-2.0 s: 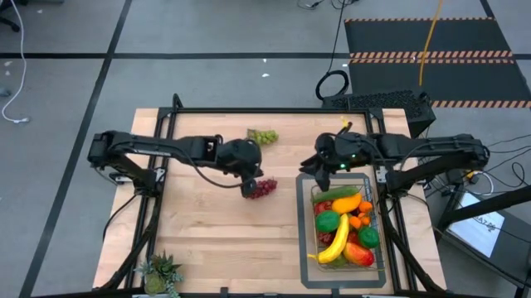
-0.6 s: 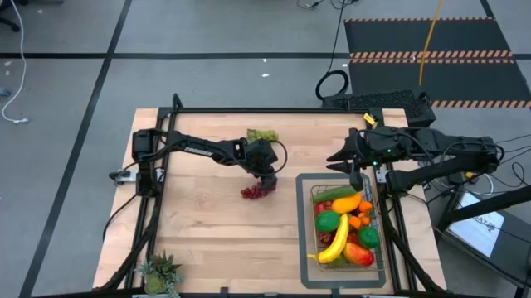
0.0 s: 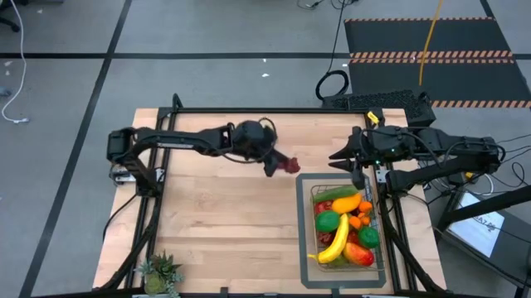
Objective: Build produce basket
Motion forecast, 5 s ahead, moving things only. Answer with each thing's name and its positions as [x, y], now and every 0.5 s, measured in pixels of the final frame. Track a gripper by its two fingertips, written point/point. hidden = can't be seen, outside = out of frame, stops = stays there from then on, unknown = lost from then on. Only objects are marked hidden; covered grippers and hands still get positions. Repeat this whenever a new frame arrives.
red grape bunch: [288, 166] [290, 161] [282, 166] [284, 178] [286, 175] [300, 163] [313, 147] [319, 135] [317, 141] [318, 175] [332, 200]
robot's left gripper: [286, 160]/[286, 160] [290, 151]/[290, 151] [293, 154]/[293, 154] [293, 164]/[293, 164] [293, 163]/[293, 164] [274, 121]/[277, 132] [257, 113]/[263, 121] [256, 111]/[262, 118] [259, 122]/[265, 130] [262, 156]/[265, 165] [261, 159]/[265, 169]
robot's right gripper: [329, 165]/[330, 159] [310, 155]/[311, 150] [289, 162]/[290, 156] [283, 168]/[283, 163] [285, 166]/[285, 164] [296, 157]/[296, 156] [312, 132]/[311, 133] [325, 114]/[323, 115] [325, 127]/[323, 126] [325, 163]/[323, 162] [335, 201]/[334, 200]

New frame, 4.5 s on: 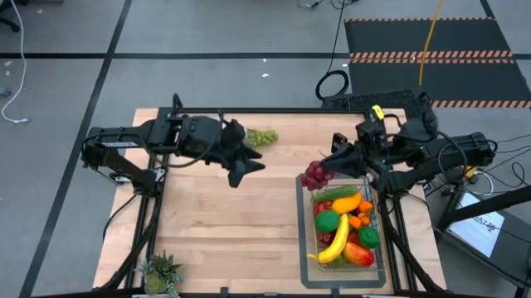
red grape bunch: [318, 175] [332, 200] [346, 226] [356, 248] [353, 253] [350, 258] stops
robot's left gripper: [262, 156]/[265, 165] [261, 159]/[265, 169] [263, 158]/[268, 166] [262, 166]/[267, 174] [261, 167]/[266, 175] [261, 165]/[266, 174] [253, 154]/[261, 162] [249, 137]/[255, 145] [228, 140]/[234, 146] [228, 137]/[238, 147] [241, 136]/[248, 147]
robot's right gripper: [325, 163]/[323, 162] [335, 201]/[334, 200] [349, 225]/[348, 224] [350, 247]/[350, 247] [349, 247]/[350, 246] [338, 234]/[340, 232] [331, 204]/[329, 202] [327, 159]/[327, 157] [330, 131]/[329, 133] [326, 128]/[326, 130] [325, 130]/[325, 132]

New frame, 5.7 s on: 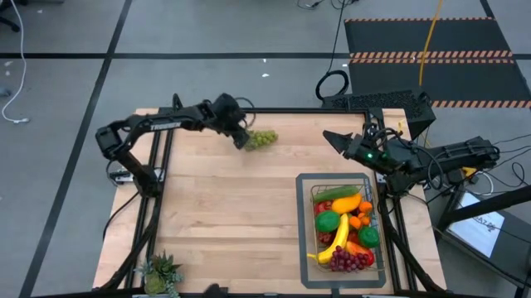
green grape bunch: [261, 139] [261, 139] [261, 139] [261, 139] [262, 139] [263, 138] [270, 131] [279, 119] [289, 107] [285, 92] [286, 93]
robot's left gripper: [246, 132]/[249, 137] [236, 134]/[243, 138] [243, 139]/[249, 141] [247, 137]/[253, 138] [249, 137]/[253, 138] [254, 137]/[254, 137] [260, 122]/[260, 122] [267, 98]/[267, 98] [278, 100]/[278, 100] [274, 86]/[274, 86] [276, 88]/[276, 88]
robot's right gripper: [324, 131]/[324, 134] [322, 134]/[323, 136] [322, 134]/[323, 136] [322, 135]/[323, 137] [321, 137]/[322, 138] [321, 137]/[322, 138] [321, 138]/[323, 139] [320, 140]/[323, 139] [318, 143]/[322, 139] [314, 137]/[314, 133] [310, 124]/[312, 116]

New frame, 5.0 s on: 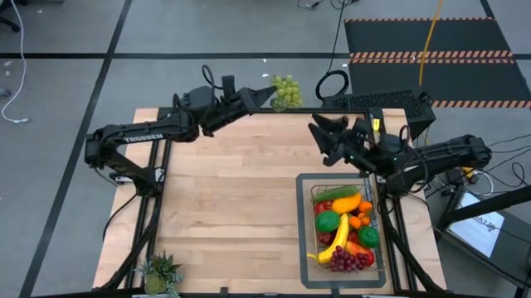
robot's right gripper: [310, 124]/[312, 116] [293, 116]/[304, 103] [296, 106]/[302, 100] [294, 104]/[298, 100] [295, 103]/[296, 102] [294, 105]/[298, 101] [294, 101]/[303, 93] [293, 103]/[302, 96] [292, 106]/[302, 99] [290, 101]/[296, 96] [287, 103]/[292, 99]

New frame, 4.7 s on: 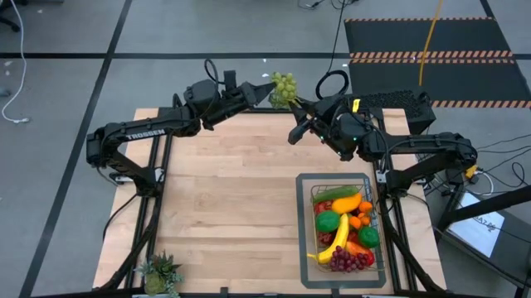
green grape bunch: [283, 90] [280, 89] [281, 86] [280, 87] [280, 85] [279, 85] [279, 85] [291, 105] [302, 121] [308, 131] [318, 163]
robot's left gripper: [276, 85]/[276, 85] [275, 83]/[275, 83] [274, 81]/[274, 81] [274, 81]/[274, 81] [273, 79]/[273, 79] [273, 79]/[273, 79] [273, 79]/[273, 79] [275, 82]/[275, 81] [277, 89]/[279, 87] [281, 102]/[283, 101] [286, 117]/[287, 116]
robot's right gripper: [290, 101]/[294, 98] [287, 104]/[292, 99] [288, 101]/[294, 96] [288, 104]/[294, 99] [293, 100]/[303, 92] [288, 98]/[295, 92] [290, 95]/[291, 94] [297, 93]/[297, 93] [310, 91]/[310, 91] [324, 117]/[324, 117] [330, 146]/[330, 146]

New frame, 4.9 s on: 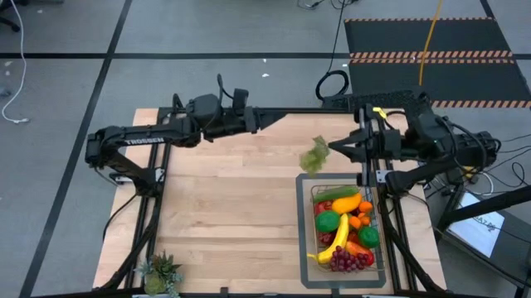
green grape bunch: [314, 156] [334, 190] [325, 191] [322, 194] [334, 221] [332, 210] [327, 193] [328, 197] [328, 201] stops
robot's left gripper: [286, 114]/[286, 114] [287, 122]/[288, 123] [288, 132]/[289, 133] [289, 140]/[289, 141] [282, 141]/[281, 143] [273, 145]/[271, 148] [274, 144]/[272, 147] [274, 136]/[273, 139] [272, 131]/[271, 135] [253, 123]/[253, 129] [234, 118]/[235, 125]
robot's right gripper: [329, 143]/[329, 143] [334, 158]/[334, 158] [343, 192]/[343, 192] [336, 199]/[336, 199] [334, 197]/[334, 197] [328, 192]/[328, 192] [336, 187]/[336, 187] [349, 207]/[349, 207] [362, 217]/[363, 210] [355, 185]/[353, 175] [345, 166]/[345, 165]

